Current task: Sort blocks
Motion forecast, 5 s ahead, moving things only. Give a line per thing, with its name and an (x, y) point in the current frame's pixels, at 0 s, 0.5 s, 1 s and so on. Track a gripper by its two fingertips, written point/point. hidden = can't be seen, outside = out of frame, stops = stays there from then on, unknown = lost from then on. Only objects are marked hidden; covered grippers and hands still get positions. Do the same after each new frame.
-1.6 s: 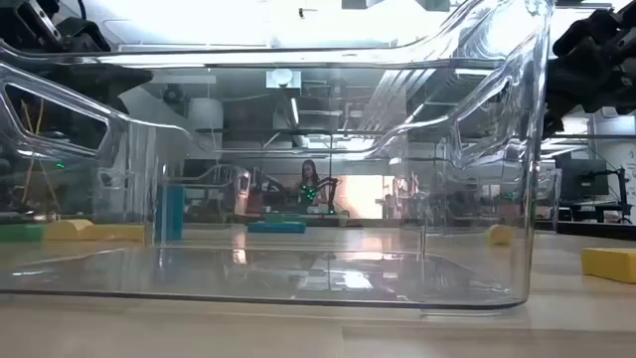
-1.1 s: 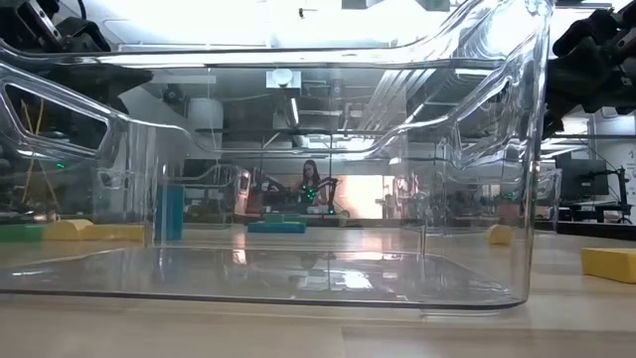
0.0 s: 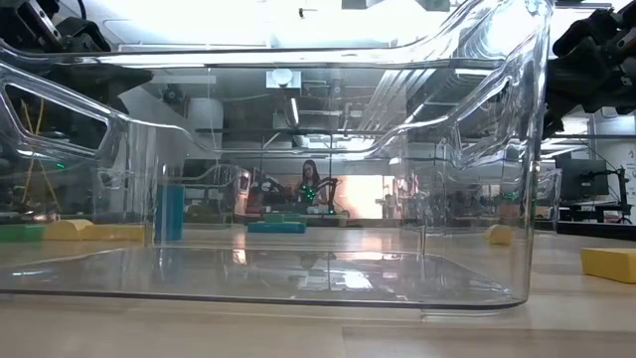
blue rectangular block: (169, 212) (169, 212) (169, 212) (169, 212) (169, 212) (169, 212) (169, 212) (169, 212) (169, 212) (169, 212) (196, 173)
robot's left gripper: (151, 77)/(151, 77) (151, 77)/(151, 77) (151, 77)/(151, 77) (153, 38)/(153, 38) (230, 30)/(230, 30) (203, 29)/(203, 28) (181, 130)/(165, 120) (190, 175)/(172, 175) (191, 198)/(174, 202) (183, 212)/(163, 216) (178, 211)/(170, 213)

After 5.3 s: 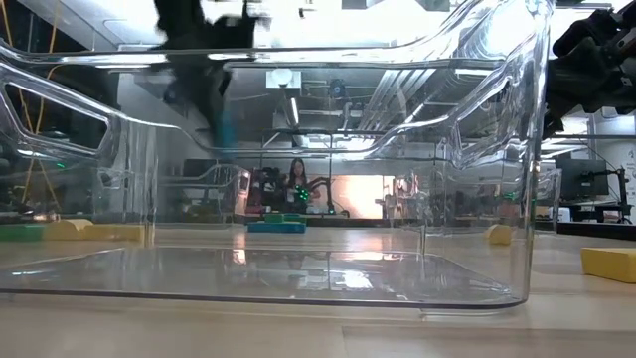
blue rectangular block: (224, 133) (176, 137) (178, 202) (183, 216) (196, 218) (200, 218) stops
small blue block: hidden hidden hidden hidden hidden hidden hidden hidden hidden (289, 196) (251, 204)
robot's left gripper: (229, 127)/(225, 128) (177, 140)/(180, 141) (181, 138)/(187, 138) (265, 100)/(275, 93) (287, 169)/(293, 174) (287, 203)/(293, 208) (284, 214)/(291, 218) (286, 216)/(291, 219) (287, 217)/(289, 218) (300, 170)/(303, 170) (271, 118)/(275, 117)

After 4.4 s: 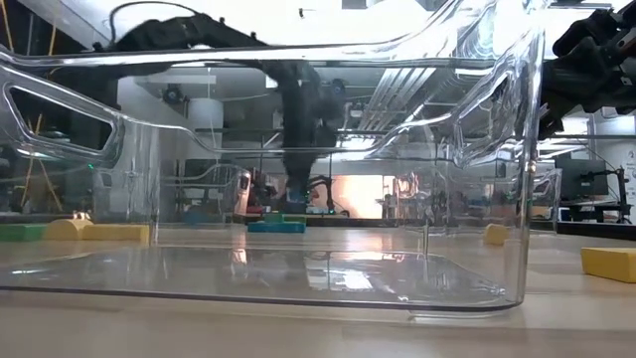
small blue block: (296, 195) (259, 202) (221, 210) (184, 217) stops
robot's left gripper: (298, 186)/(301, 187) (283, 115)/(286, 114) (202, 159)/(207, 158) (186, 141)/(199, 138) (116, 36)/outside outside outside outside outside (75, 115)/(75, 115) outside

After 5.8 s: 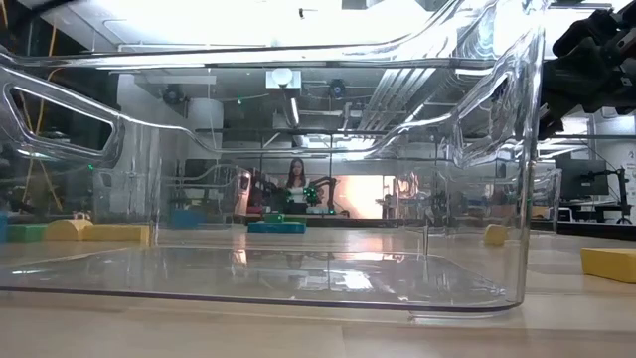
blue block: hidden hidden hidden (122, 99) (196, 169) (201, 217) stops
blue block: (2, 228) (2, 228) (2, 228) (2, 228) (2, 228) (2, 228) (2, 228) hidden hidden hidden (195, 132)
robot's left gripper: outside outside outside (181, 89)/(179, 85) (192, 159)/(196, 161) (149, 146)/(164, 140) (3, 190)/(35, 192) outside outside (62, 169)/(74, 161) (205, 136)/(212, 132)

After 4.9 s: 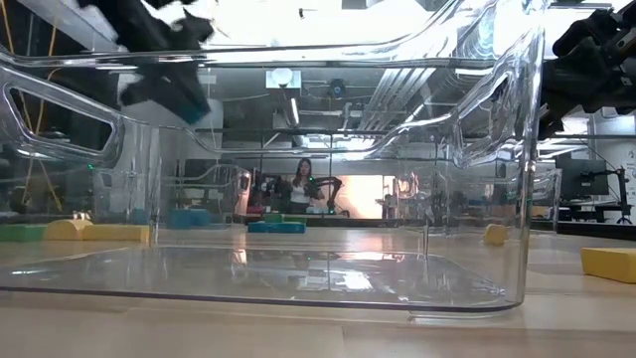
blue block: (193, 111) (202, 213) (212, 219) stops
long blue block: (276, 228) (276, 228) (276, 228) (276, 228) (276, 228) (270, 221) (238, 186) (206, 151) (189, 181) (177, 218) (173, 218)
robot's left gripper: (197, 123)/(205, 117) (200, 176)/(210, 174) (259, 100)/(267, 81) (314, 160)/(314, 158) (293, 223)/(291, 228) (290, 232)/(289, 233) (311, 117)/(313, 116) (219, 133)/(224, 133) (216, 123)/(230, 117) (269, 4)/outside outside
robot's right gripper: (516, 78)/(515, 79) (516, 78)/(515, 79) (516, 78)/(515, 79) (516, 78)/(515, 79) (516, 78)/(515, 78) (516, 78)/(515, 79) (515, 79)/(515, 80) (515, 79)/(515, 80) (515, 79)/(515, 80) (515, 79)/(515, 80) (504, 12)/(504, 12)

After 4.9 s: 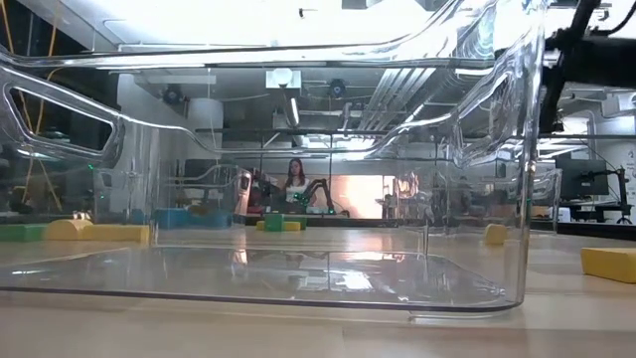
robot's right gripper: (493, 52)/(493, 52) (531, 23)/(531, 24) outside (591, 184)/outside (608, 229)/outside (619, 228)/outside (615, 274)/outside outside outside (500, 189)/(523, 190) (303, 42)/(316, 53)

